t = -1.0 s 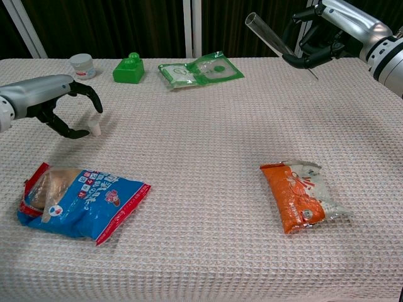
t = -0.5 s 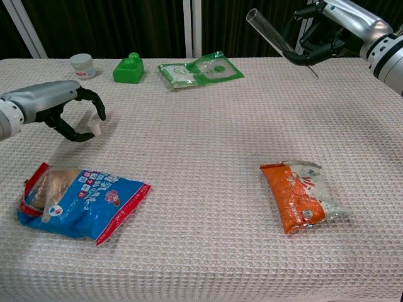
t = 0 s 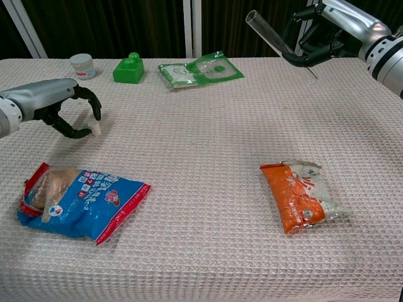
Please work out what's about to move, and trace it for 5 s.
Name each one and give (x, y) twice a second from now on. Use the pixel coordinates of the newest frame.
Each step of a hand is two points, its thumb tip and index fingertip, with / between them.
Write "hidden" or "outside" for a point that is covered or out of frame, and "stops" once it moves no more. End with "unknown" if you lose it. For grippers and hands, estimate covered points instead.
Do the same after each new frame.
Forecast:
clear glass test tube: (283, 48) (285, 48) (285, 53) (241, 66) (200, 72) (191, 65) (188, 59) (187, 57) (185, 55) stops
small white stopper: (94, 128) (94, 128) (94, 120) (101, 64) (122, 16) (127, 9) (131, 10) (134, 9) (137, 10) stops
left robot hand: (91, 131)/(99, 120) (93, 131)/(101, 122) (94, 123)/(99, 114) (99, 68)/(106, 56) (119, 18)/(124, 8) (124, 12)/(129, 0) (128, 12)/(132, 0) (132, 11)/(136, 0) stops
right robot hand: (283, 55)/(283, 42) (284, 54)/(285, 42) (285, 58)/(285, 46) (241, 71)/(241, 60) (200, 78)/(200, 67) (192, 72)/(192, 61) (190, 66)/(190, 56) (188, 64)/(189, 54) (186, 62)/(187, 52) (183, 60)/(184, 50) (182, 60)/(184, 50)

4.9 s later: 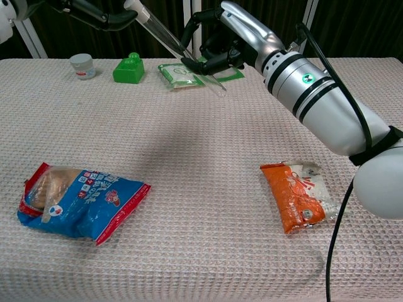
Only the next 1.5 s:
clear glass test tube: (183, 54) (190, 57) (205, 84) (199, 115)
small white stopper: (137, 10) (134, 26) (149, 79) (148, 114)
left robot hand: (137, 13)/(138, 0) (130, 3)/(129, 0) (98, 5)/(101, 0) (76, 21)/(78, 0)
right robot hand: (181, 59)/(183, 50) (187, 61)/(189, 51) (200, 89)/(200, 79) (193, 118)/(193, 108)

